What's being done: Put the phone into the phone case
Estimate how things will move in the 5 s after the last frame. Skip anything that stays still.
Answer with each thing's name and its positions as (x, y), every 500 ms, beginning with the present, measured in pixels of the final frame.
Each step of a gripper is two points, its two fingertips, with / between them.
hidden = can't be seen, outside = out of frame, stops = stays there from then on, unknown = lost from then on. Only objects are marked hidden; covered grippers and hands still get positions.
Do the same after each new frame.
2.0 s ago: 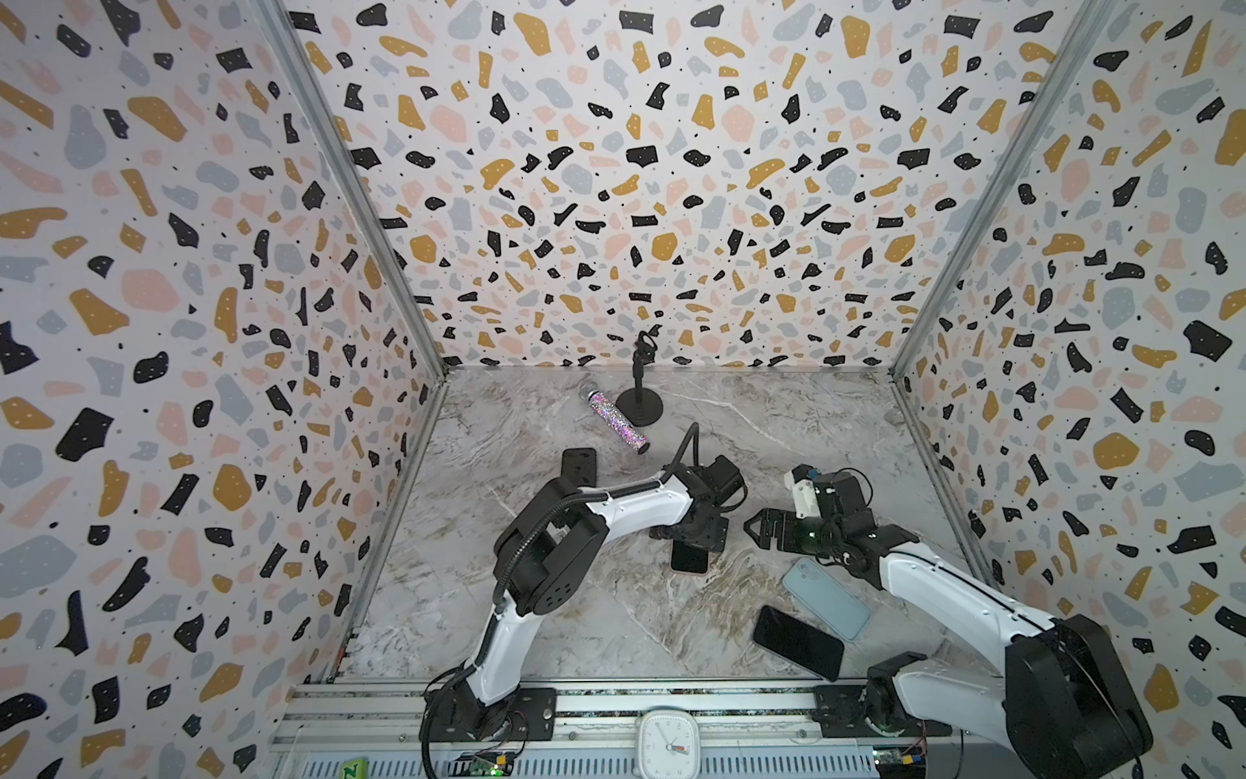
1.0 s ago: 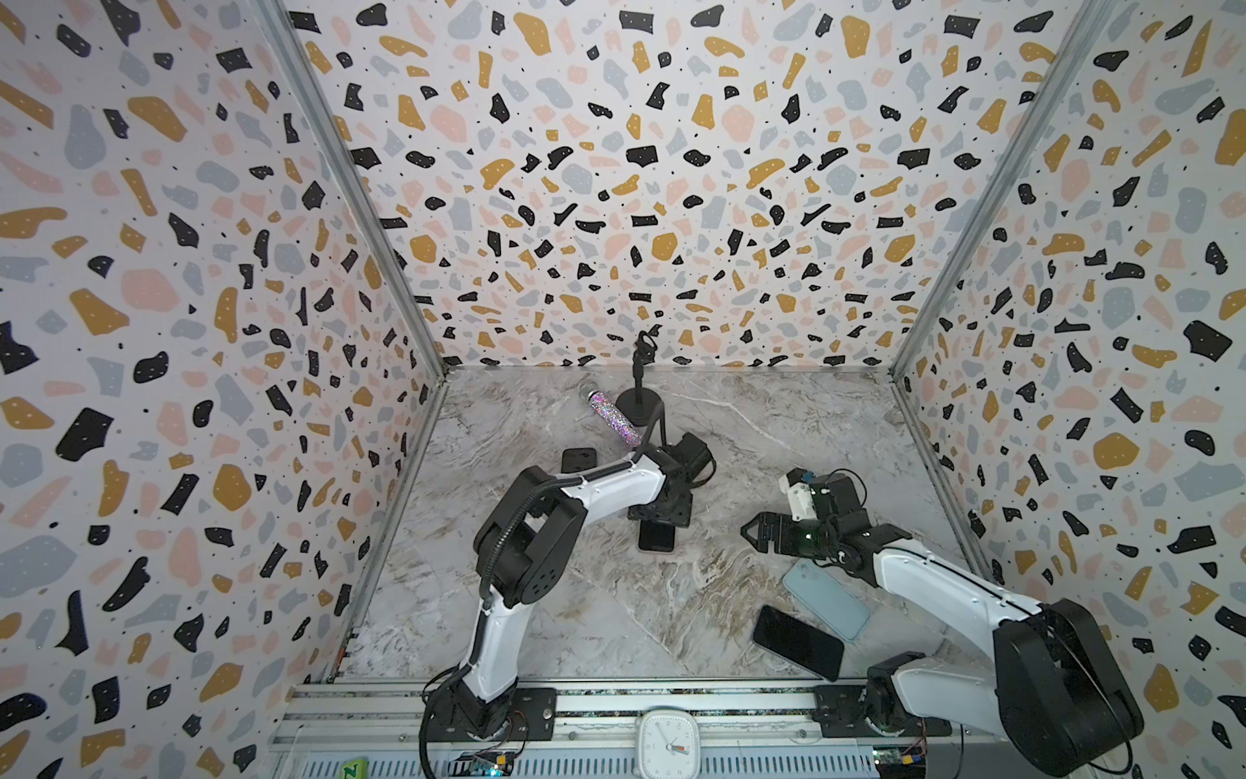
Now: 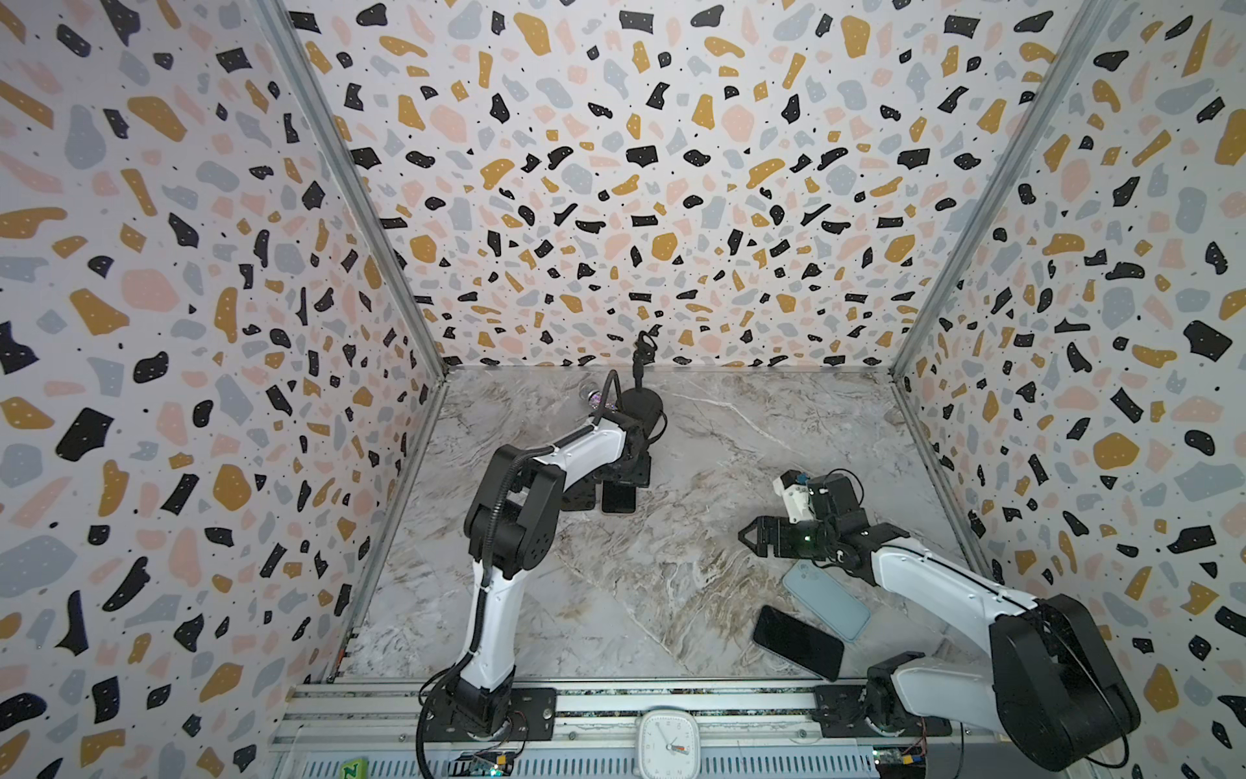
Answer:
black smartphone: (798, 641) (798, 641) (798, 641) (798, 641) (798, 641) (798, 641) (798, 641) (798, 641) (798, 641) (770, 635) (725, 626)
robot's left gripper: (605, 477)/(636, 480) (606, 468)/(637, 470) (605, 471)/(637, 472) (604, 469)/(643, 469) (631, 523)/(670, 527) (649, 539)/(686, 547) (653, 548)/(690, 555) (658, 548)/(695, 556) (662, 554)/(699, 563) (664, 557)/(702, 567) (649, 581)/(686, 590)
robot's right gripper: (740, 535)/(775, 538) (737, 538)/(771, 539) (737, 537)/(771, 538) (737, 556)/(771, 555) (749, 613)/(795, 609) (764, 618)/(815, 625) (776, 617)/(826, 635) (802, 602)/(847, 641) (809, 607)/(850, 650) (785, 612)/(824, 650) (731, 610)/(769, 638)

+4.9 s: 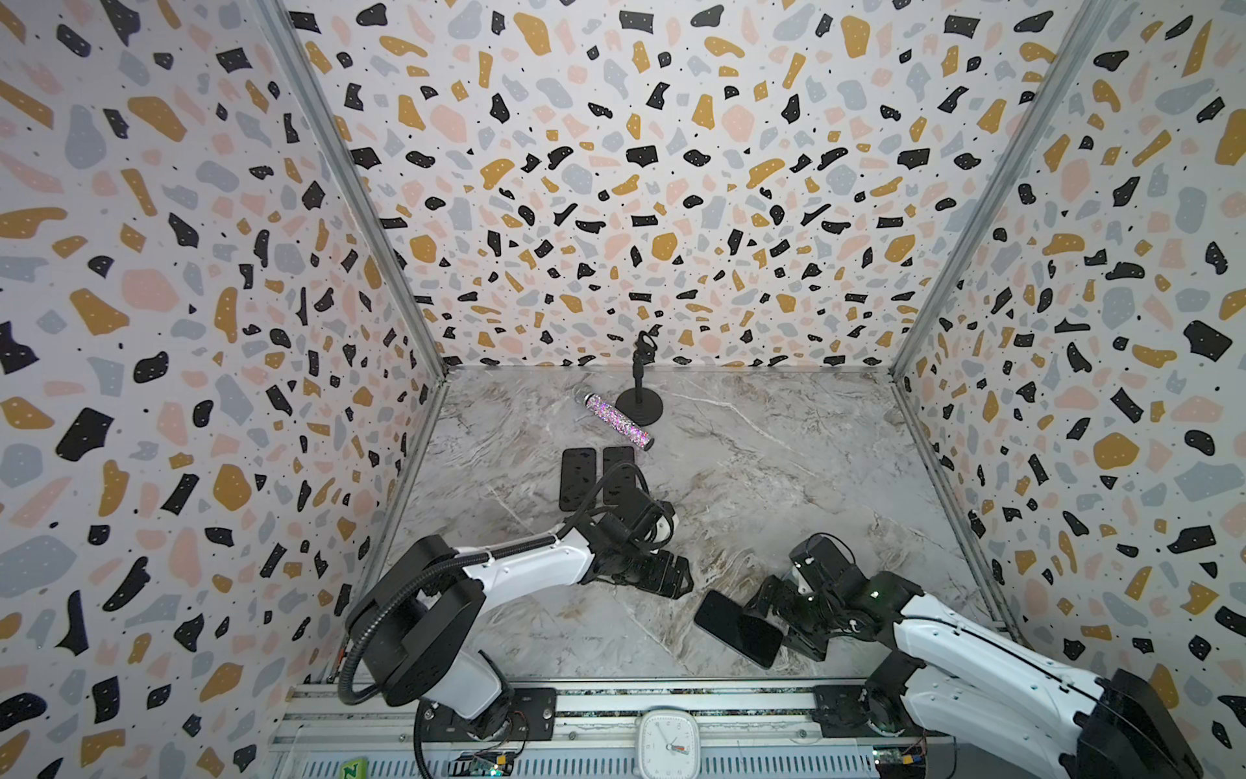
black smartphone: (738, 629) (707, 623) (705, 623) (713, 621) (730, 613) (738, 608) stops
light blue phone case: (827, 600) (827, 600) (827, 600) (827, 600) (827, 600) (827, 600) (827, 600) (829, 602) (825, 612) (803, 603) (760, 571)
robot's left gripper: (653, 578)/(691, 587) (631, 601)/(668, 609) (649, 627)/(684, 638) (677, 631)/(706, 641) (699, 608)/(724, 616) (718, 585)/(741, 591) (707, 577)/(729, 581) (704, 581)/(726, 586) (702, 576)/(724, 581) (688, 563)/(710, 566) (641, 555)/(663, 552)
robot's right gripper: (747, 612)/(785, 642) (709, 601)/(749, 614) (713, 576)/(750, 580) (722, 594)/(758, 598) (727, 594)/(760, 600) (756, 561)/(796, 570) (776, 588)/(810, 596) (784, 599)/(806, 603) (795, 593)/(799, 594) (792, 578)/(793, 578) (713, 540)/(714, 540)

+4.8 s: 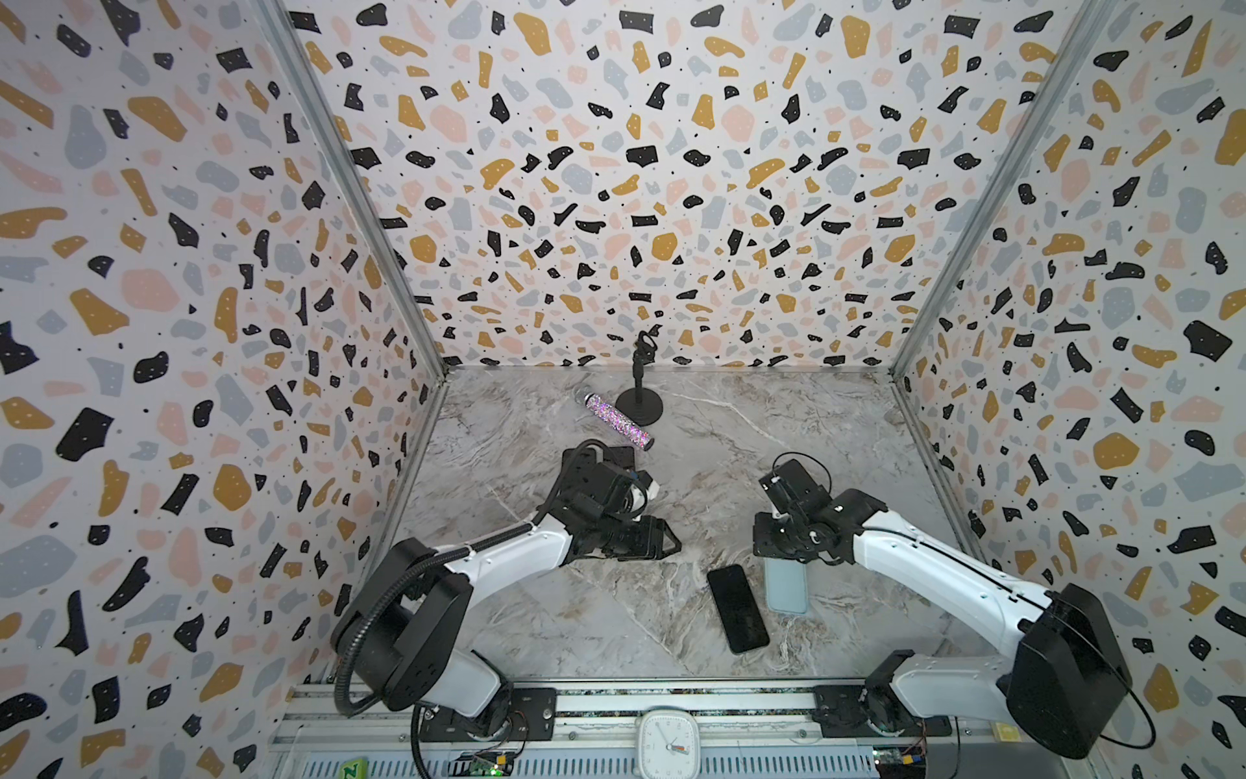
black smartphone: (738, 608) (738, 608) (738, 608) (738, 608) (738, 608) (738, 608) (738, 608) (739, 608) (744, 604) (746, 584) (742, 580)
light blue phone case: (785, 575) (724, 565) (676, 557) stops
robot's left gripper: (658, 549)/(680, 548) (619, 561)/(642, 556) (612, 570)/(635, 563) (613, 571)/(638, 564) (648, 566)/(674, 562) (650, 568)/(677, 564) (648, 569)/(677, 565) (649, 566)/(678, 562) (654, 566)/(682, 563) (676, 556)/(701, 551) (696, 546)/(715, 541)
robot's right gripper: (761, 543)/(762, 543) (665, 548)/(666, 548) (650, 538)/(650, 538) (644, 533)/(667, 526) (717, 588)/(759, 575) (727, 627)/(770, 613) (722, 633)/(767, 617) (727, 629)/(767, 616) (731, 623)/(767, 611) (733, 603)/(767, 594) (731, 600)/(763, 591)

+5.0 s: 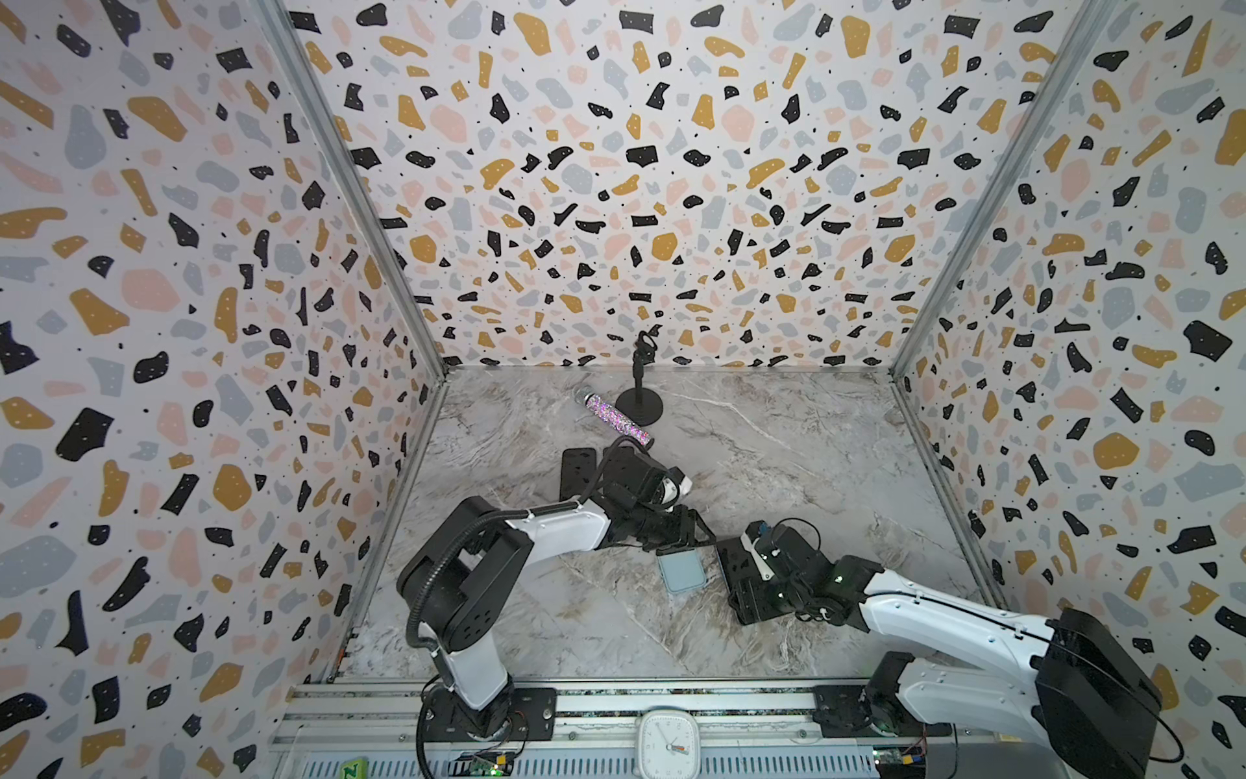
black smartphone: (742, 580) (738, 578) (736, 578) (736, 578) (737, 576) (742, 563) (751, 514) (756, 504) (756, 505) (757, 508) (756, 519)
robot's left gripper: (696, 546)/(715, 541) (707, 545)/(720, 541) (715, 543)/(721, 541) (714, 547)/(719, 545) (717, 546)/(718, 545) (721, 533)/(722, 532) (720, 494)/(720, 493) (721, 483)/(721, 483) (721, 487)/(722, 486) (718, 493)/(724, 484) (658, 479)/(682, 481)
robot's right gripper: (731, 600)/(763, 591) (726, 597)/(758, 588) (725, 599)/(756, 590) (724, 598)/(754, 589) (723, 598)/(754, 589) (723, 559)/(764, 551) (766, 536)/(783, 555) (779, 525)/(779, 537) (783, 520)/(782, 525) (784, 524)/(783, 526) (784, 533)/(784, 536)

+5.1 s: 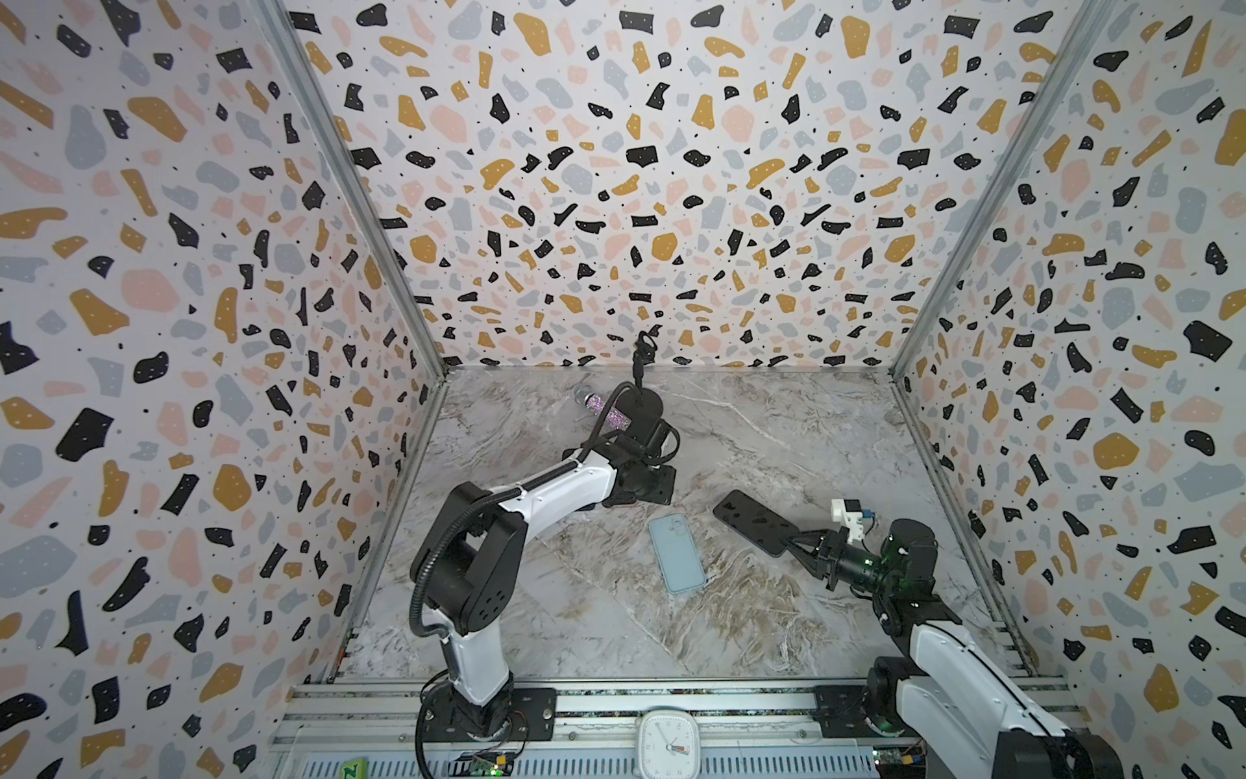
black smartphone: (755, 522) (753, 526) (752, 529) (740, 538) (722, 545) (707, 548) (694, 549) (685, 549) (682, 548) stops
robot's left gripper: (649, 487)/(673, 491) (645, 506)/(666, 516) (653, 518)/(664, 523) (651, 527)/(655, 528) (630, 549)/(633, 550) (622, 537)/(641, 535) (627, 529)/(652, 524) (629, 540)/(653, 534) stops
robot's right gripper: (782, 534)/(782, 537) (781, 537)/(781, 539) (780, 541)/(780, 543) (764, 550)/(765, 552) (751, 552)/(752, 554) (735, 547)/(736, 549) (719, 550)/(720, 552) (711, 549)/(712, 551) (710, 548)/(711, 550) (704, 549)/(705, 551) (699, 549)/(701, 551)

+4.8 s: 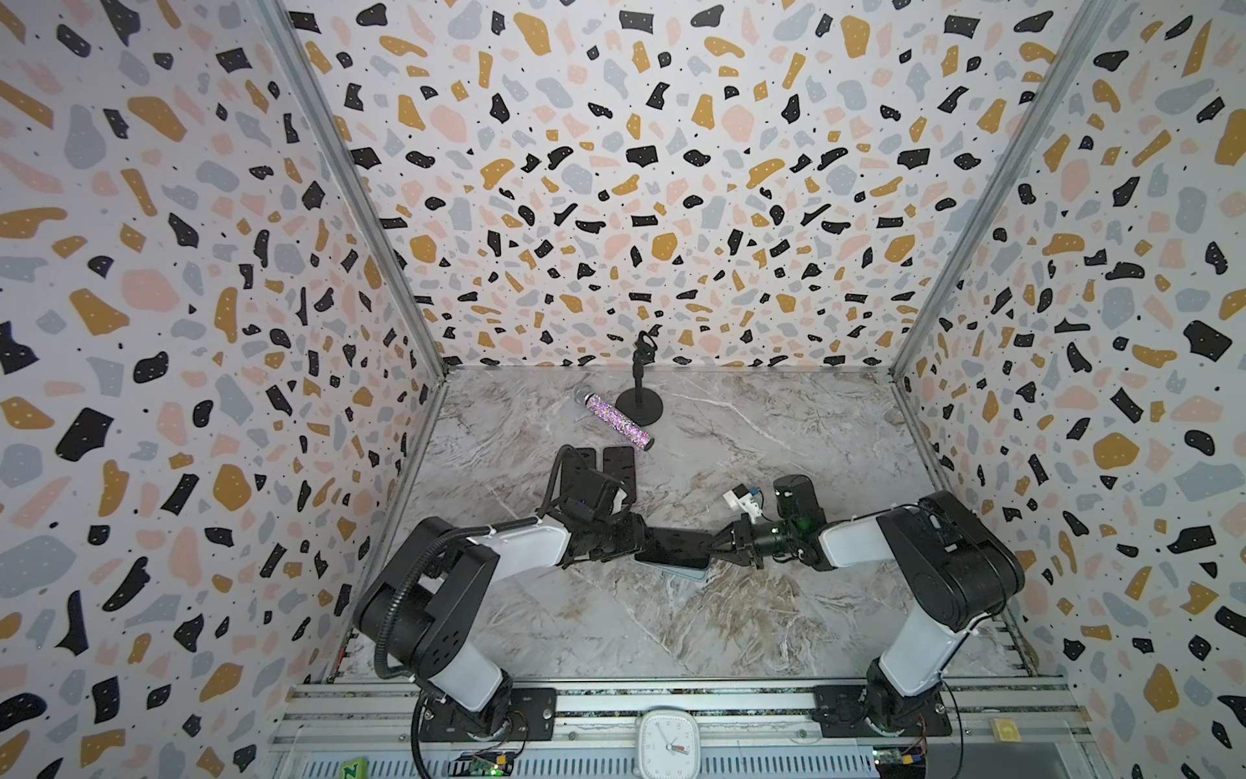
light blue phone case: (670, 555) (670, 553) (670, 552) (673, 552) (678, 553) (679, 553) (680, 554) (685, 556) (689, 558) stops
robot's left gripper: (633, 546)/(654, 539) (633, 546)/(654, 539) (632, 546)/(652, 539) (635, 545)/(654, 538) (639, 548)/(658, 542) (634, 553)/(654, 548) (633, 563)/(652, 558) (652, 564)/(671, 561) (659, 555)/(677, 552) (672, 544)/(685, 542) (671, 551)/(683, 549)
robot's right gripper: (701, 549)/(703, 551) (698, 550)/(699, 552) (695, 548)/(697, 550) (695, 555)/(702, 559) (697, 545)/(710, 551) (701, 546)/(720, 550) (698, 537)/(718, 538) (695, 539)/(712, 540) (700, 564)/(712, 564) (702, 571)/(715, 571) (704, 589)/(730, 577)

